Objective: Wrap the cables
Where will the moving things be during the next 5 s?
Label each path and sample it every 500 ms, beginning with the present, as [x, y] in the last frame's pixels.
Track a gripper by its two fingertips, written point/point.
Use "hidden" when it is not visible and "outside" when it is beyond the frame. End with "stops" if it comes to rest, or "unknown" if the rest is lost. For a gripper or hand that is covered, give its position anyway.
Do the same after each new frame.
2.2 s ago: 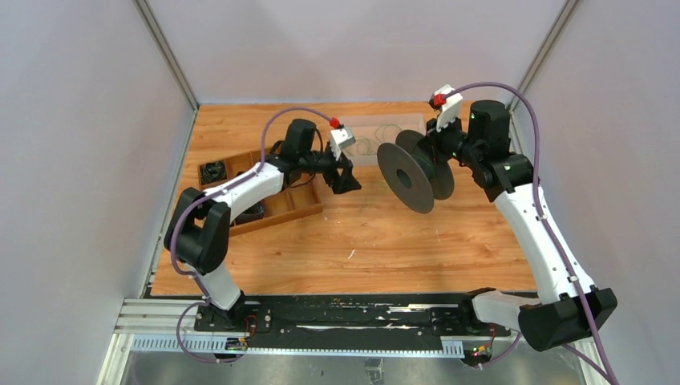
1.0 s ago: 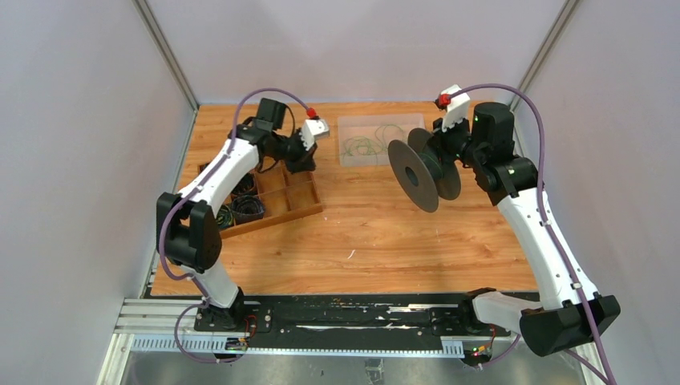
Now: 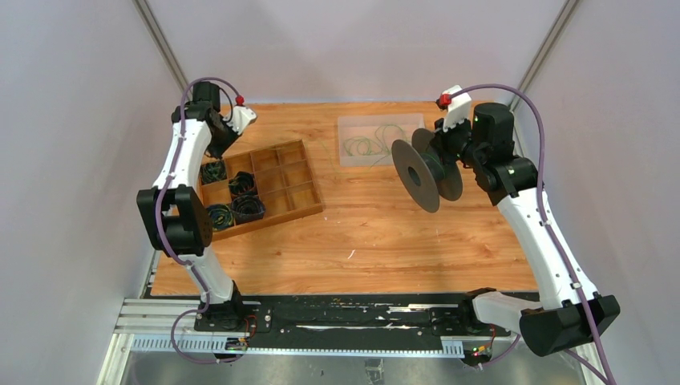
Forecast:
thin green wire: [313, 165] [327, 209] [336, 240] [338, 249] [342, 260] [346, 270] [352, 277] [357, 281] [362, 270] [381, 248] [392, 227]
robot's left gripper: [219, 154]/[221, 156] [253, 152]/[262, 164] [341, 159]/[346, 178] [366, 185]/[370, 205] [366, 206]/[366, 211] [360, 229]/[360, 229] [370, 246]/[370, 246] [385, 264]/[385, 264] [406, 244]/[406, 244] [413, 218]/[413, 218] [411, 198]/[411, 198]
robot's right gripper: [431, 141]/[432, 140] [423, 145]/[424, 145] [420, 143]/[421, 142] [420, 143]/[421, 142] [420, 143]/[421, 142] [430, 137]/[431, 137] [437, 131]/[438, 131] [440, 129]/[441, 129] [443, 133]/[444, 133] [441, 138]/[442, 137] [434, 146]/[435, 146]

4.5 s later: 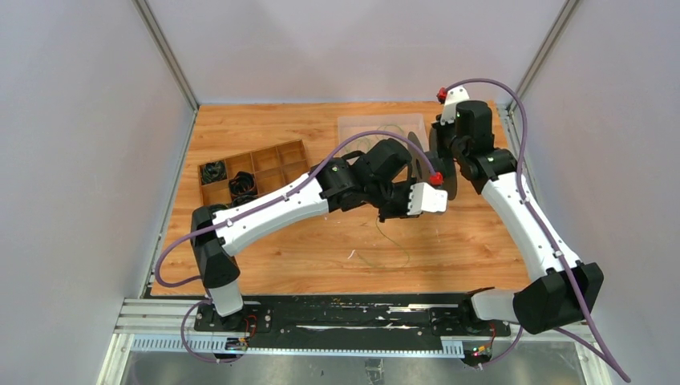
black cable spool: [432, 167] [431, 175] [423, 180] [417, 181] [413, 182] stops
thin green wire: [382, 247] [393, 226] [381, 192] [373, 187] [365, 180] [360, 181] [354, 188] [354, 202] [356, 213] [359, 223] [347, 235]
robot's left gripper: [413, 216]/[413, 216] [411, 196]/[411, 196] [402, 168]/[402, 168] [396, 153]/[396, 153] [386, 147]/[386, 147] [380, 147]/[380, 147] [367, 154]/[367, 155] [358, 166]/[359, 167] [355, 168]/[361, 176] [354, 173]/[365, 187] [351, 185]/[361, 198]
robot's right gripper: [440, 138]/[441, 138] [434, 147]/[435, 147] [427, 150]/[428, 149] [419, 153]/[420, 152] [416, 154]/[417, 153] stops

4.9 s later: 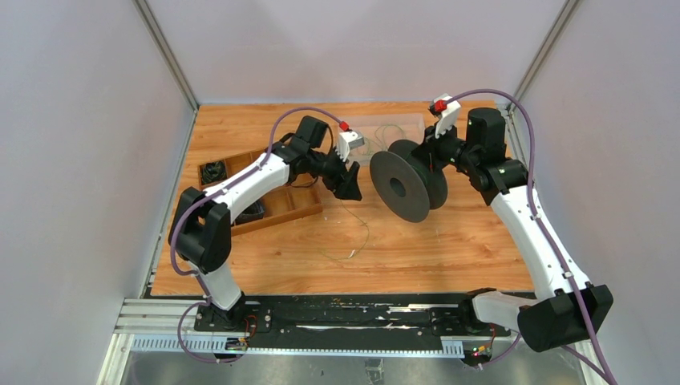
black cable spool: [408, 181] [408, 181] [408, 181] [409, 180] [410, 176] [416, 160] [417, 159] [419, 162] [418, 169] [417, 176] [415, 183]
thin green wire: [346, 235] [354, 234] [361, 234] [361, 234] [362, 236] [367, 239] [373, 242] [383, 232] [386, 219] [389, 207] [390, 195]
robot's left gripper: [352, 184]/[362, 197] [348, 183]/[358, 195] [351, 203]/[364, 209] [365, 206]/[376, 208] [378, 213]/[378, 213] [387, 221]/[387, 221] [395, 232]/[395, 232] [409, 227]/[409, 227] [414, 222]/[414, 222] [410, 203]/[410, 203] [406, 187]/[406, 188]
robot's right gripper: [413, 151]/[413, 151] [413, 151]/[413, 151] [413, 151]/[414, 151] [414, 151]/[415, 150] [416, 146]/[416, 146] [425, 133]/[426, 133] [430, 131]/[430, 131] [434, 136]/[435, 136] [428, 148]/[429, 148] [426, 151]/[427, 151] [417, 154]/[418, 153]

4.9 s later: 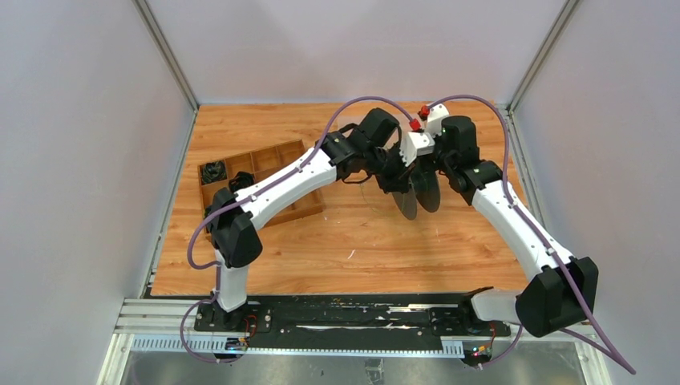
thin green wire: [391, 196] [387, 190] [382, 184] [375, 181] [370, 183] [366, 187] [363, 184] [365, 185] [367, 179] [370, 175] [370, 173]
robot's left gripper: [407, 189]/[407, 189] [401, 177]/[402, 177] [395, 170]/[396, 171] [382, 167]/[383, 167] [378, 166]/[378, 166] [368, 171]/[368, 171] [360, 175]/[361, 176] [356, 176]/[363, 182] [356, 167]/[368, 177] [364, 164]/[376, 171] [374, 165]/[376, 167]

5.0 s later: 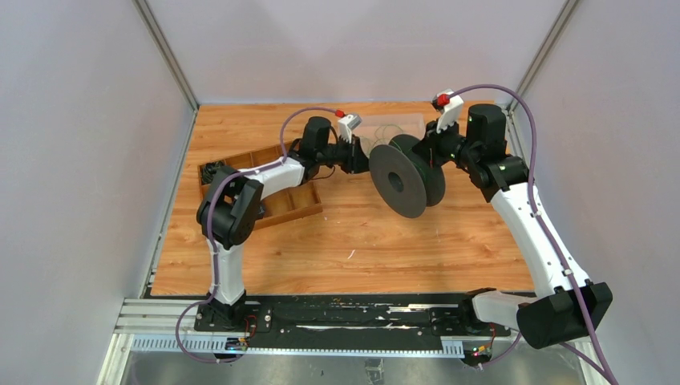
black cable spool: [406, 175] [409, 168] [411, 160] [414, 154] [418, 159] [422, 165] [423, 167] [420, 168] [421, 171] [428, 152] [420, 145]
thin green wire: [370, 173] [373, 184] [377, 195] [381, 206] [385, 214] [397, 211] [405, 209] [409, 205] [409, 207] [390, 210] [390, 187]
robot's left gripper: [374, 167]/[375, 168] [369, 187]/[369, 187] [374, 198]/[374, 198] [384, 208]/[384, 208] [393, 214]/[393, 214] [406, 207]/[406, 207] [414, 207]/[414, 207] [416, 203]/[416, 203] [412, 200]/[417, 206] [382, 206]/[390, 219] [374, 175]/[388, 191]
robot's right gripper: [414, 147]/[414, 147] [421, 134]/[422, 133] [425, 133]/[426, 133] [428, 127]/[429, 127] [435, 131]/[436, 131] [434, 141]/[435, 141] [433, 142]/[434, 142] [429, 143]/[430, 143] [429, 147]/[430, 146] [440, 125]/[441, 125] [433, 116]/[434, 115]

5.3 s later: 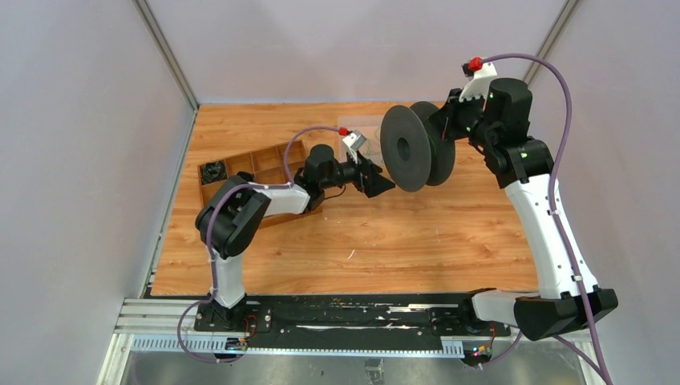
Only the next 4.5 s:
black cable spool: [418, 147] [418, 147] [418, 147] [415, 149] [423, 145] [427, 146] [431, 146] [431, 148] [434, 150] [437, 154]
thin green wire: [395, 181] [395, 177] [393, 170] [391, 168] [397, 178] [391, 191] [383, 204] [379, 216] [389, 222] [402, 222]
robot's left gripper: [382, 171]/[395, 184] [391, 164]/[401, 174] [399, 157]/[406, 162] [406, 157]/[407, 157] [395, 182]/[395, 182] [389, 191]/[389, 191] [386, 199]/[386, 199] [389, 211]/[389, 211] [405, 223]/[405, 223] [431, 217]/[431, 217]
robot's right gripper: [431, 116]/[432, 116] [431, 116]/[432, 116] [431, 116]/[432, 116] [428, 119]/[429, 119] [437, 116]/[438, 116] [444, 116]/[445, 116] [449, 116]/[450, 116] [448, 118]/[449, 118] [451, 117]/[452, 117] [451, 128]/[452, 127]

